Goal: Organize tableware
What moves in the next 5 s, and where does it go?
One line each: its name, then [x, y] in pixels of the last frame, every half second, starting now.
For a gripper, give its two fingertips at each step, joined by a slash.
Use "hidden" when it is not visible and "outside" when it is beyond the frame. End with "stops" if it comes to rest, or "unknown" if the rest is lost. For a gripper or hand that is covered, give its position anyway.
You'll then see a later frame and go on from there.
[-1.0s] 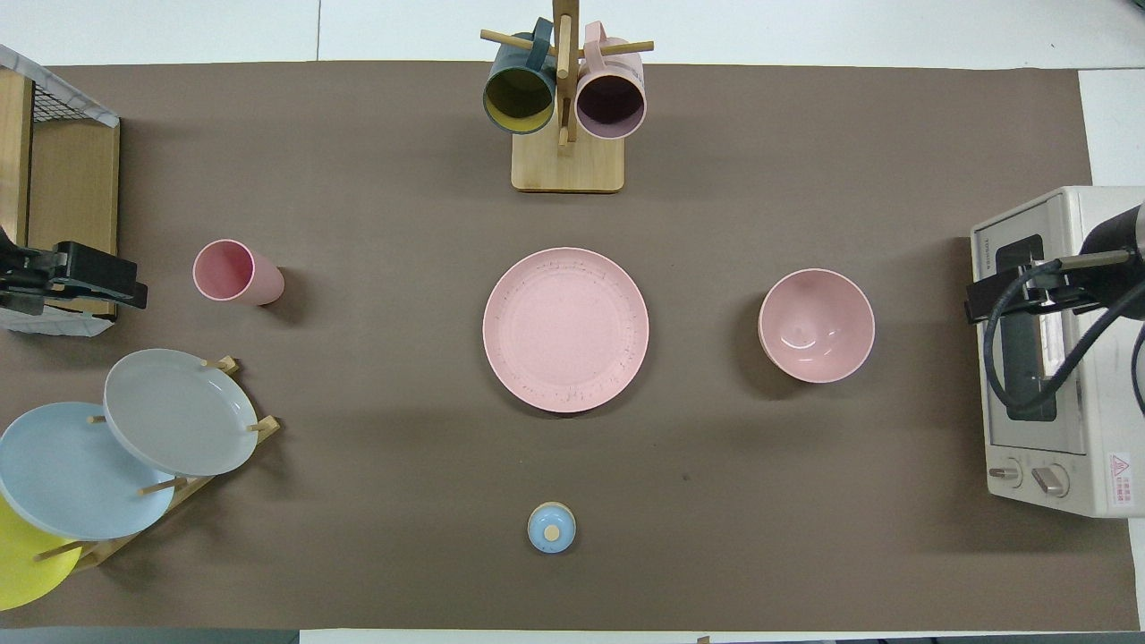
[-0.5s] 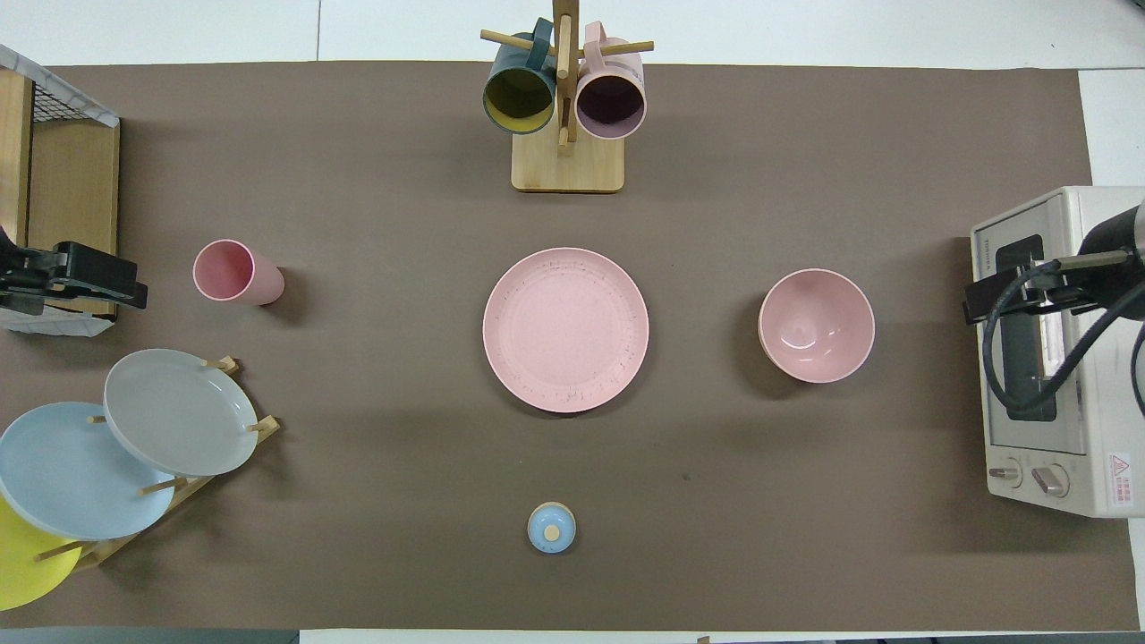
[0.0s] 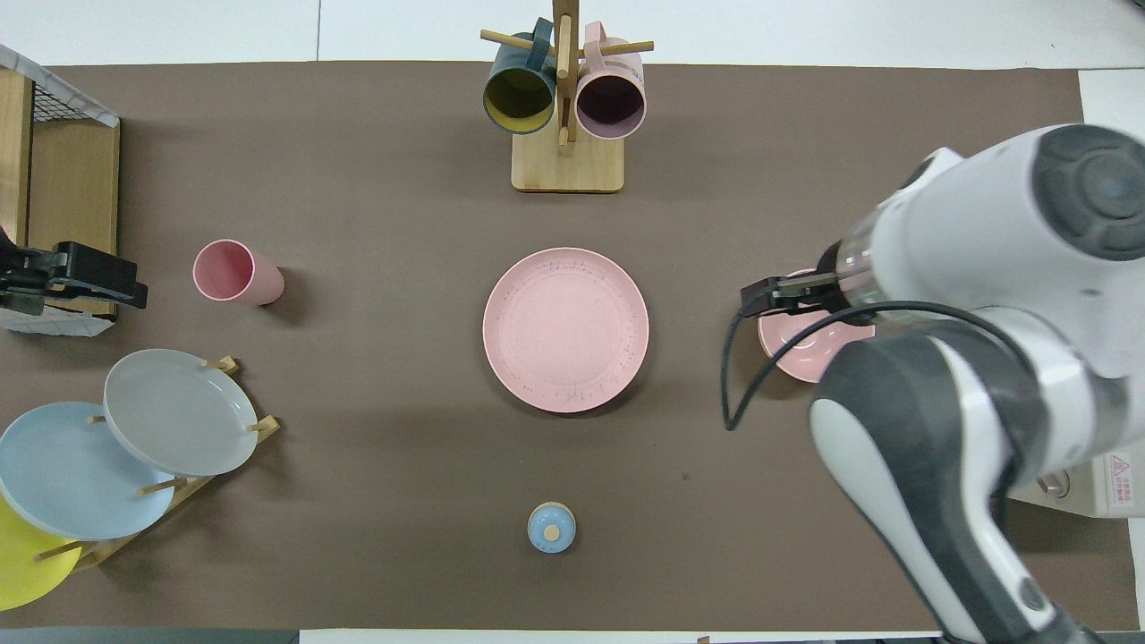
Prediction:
pink bowl: [816, 326] [816, 326] [816, 326] hidden [635, 332] [567, 336] [573, 337] stops
pink handleless cup: [236, 272] [236, 272] [236, 272] [236, 272] [236, 272] [236, 272] [236, 272] [236, 270] [236, 266] [328, 250] [532, 286]
robot's left gripper: [135, 295]/[37, 302] [138, 295]/[40, 301] [132, 295]/[34, 302] [131, 296]/[33, 303] [167, 265]/[76, 273] [274, 235]/[204, 247] [295, 252]/[229, 269] [284, 273]/[254, 280] [261, 259]/[257, 260] [354, 232]/[349, 233] [565, 271]/[561, 272]
robot's right gripper: [842, 297]/[759, 306] [791, 327]/[724, 331] [778, 340]/[735, 342] [753, 329]/[750, 330] [571, 343]/[568, 344] [513, 340]/[510, 340] [528, 340]/[523, 340] [605, 292]/[545, 289] [896, 254]/[795, 262] [1007, 305]/[906, 306] [1041, 283]/[940, 296]

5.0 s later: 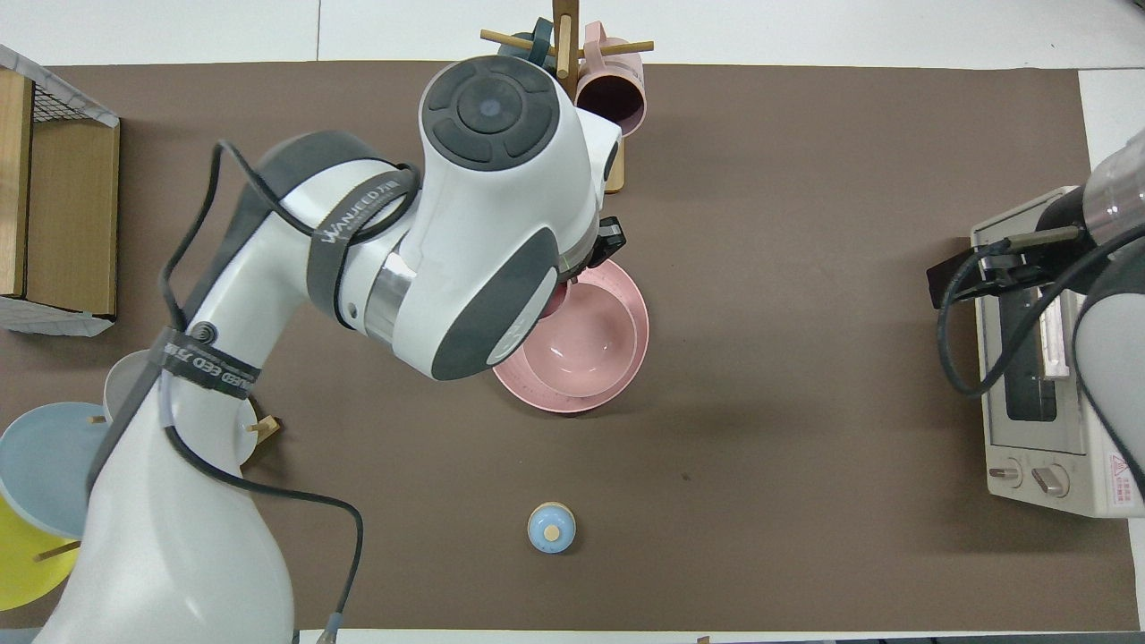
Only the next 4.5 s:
pink handleless cup: [535, 286] hidden hidden [578, 331] stops
robot's left gripper: [566, 271]/[562, 273] [591, 300]/[587, 302] [596, 314]/[592, 315] [605, 308]/[582, 319] [499, 242]/[425, 278] [212, 235]/[118, 269] [135, 277]/[40, 297] [124, 290]/[21, 305] [143, 292]/[41, 304] unknown
robot's right gripper: [1040, 283]/[939, 296] [1036, 279]/[934, 294] [1040, 281]/[939, 295] [1040, 287]/[939, 301] [1045, 309]/[943, 323] [1049, 299]/[946, 313] [1058, 294]/[955, 306] [1059, 294]/[956, 306] [1102, 295]/[996, 301] unknown

